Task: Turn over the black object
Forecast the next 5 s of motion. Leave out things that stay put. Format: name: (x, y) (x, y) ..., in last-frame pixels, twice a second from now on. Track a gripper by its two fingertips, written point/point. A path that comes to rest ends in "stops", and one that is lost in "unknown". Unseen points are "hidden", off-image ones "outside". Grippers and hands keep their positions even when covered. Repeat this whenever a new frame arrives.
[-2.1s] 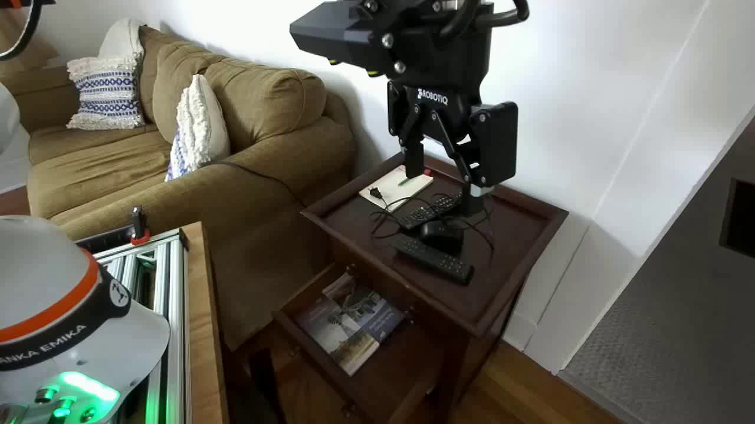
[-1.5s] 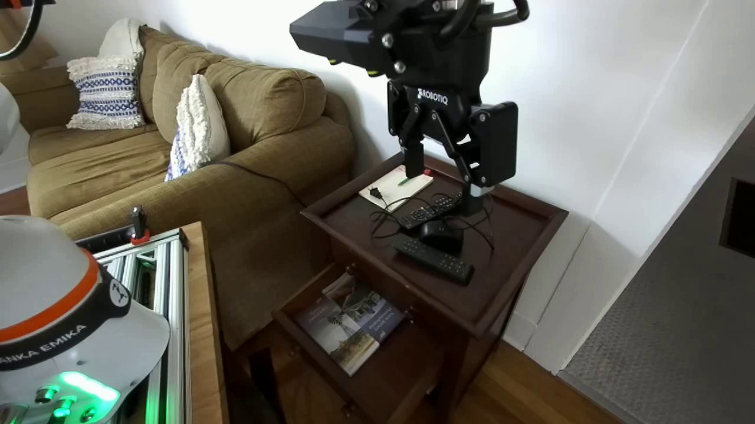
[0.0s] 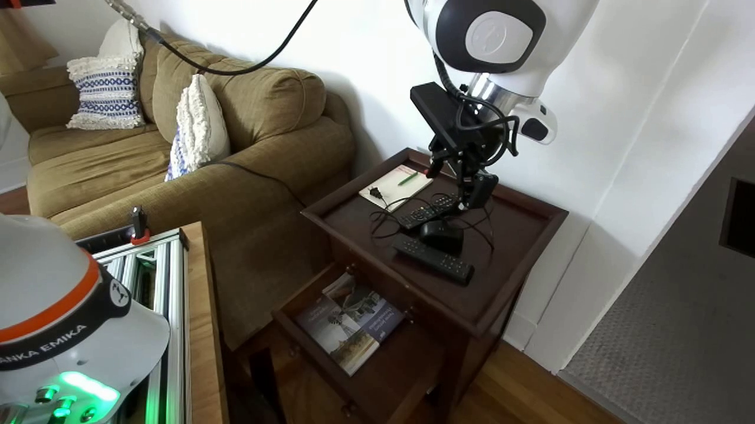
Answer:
black corded alarm clock: (442, 237) (442, 237) (442, 237) (442, 236) (442, 235) (443, 234) (454, 228) (460, 236) (462, 241) stops
gripper: (454, 215)/(432, 181) (448, 217)/(429, 183) (422, 248)/(412, 214) (438, 253)/(433, 221) (452, 243)/(449, 213) (453, 239)/(452, 224) (465, 235)/(464, 221) (475, 240)/(472, 229) (477, 242)/(476, 234) (472, 243)/(473, 238) (472, 246)/(474, 242)

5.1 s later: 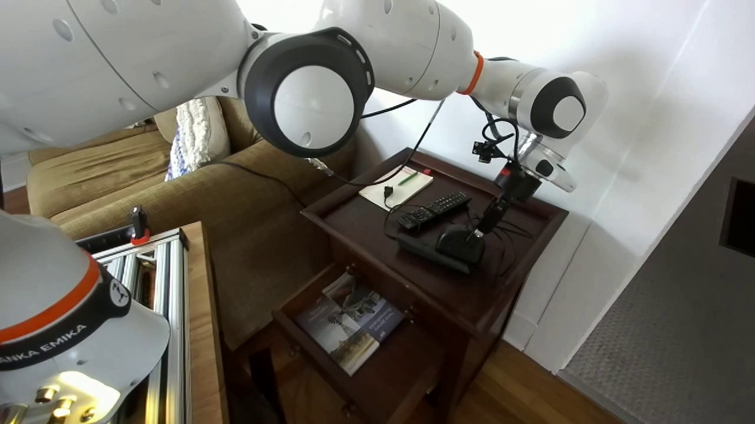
gripper: (472, 246)/(474, 242) (472, 248)/(474, 243) (475, 248)/(479, 239) (491, 241)/(494, 225) (497, 200)/(492, 179) (513, 170)/(493, 150) (515, 144)/(481, 131) (520, 125)/(482, 120) (512, 126)/(483, 115) (481, 143)/(463, 126) (429, 171)/(415, 150)

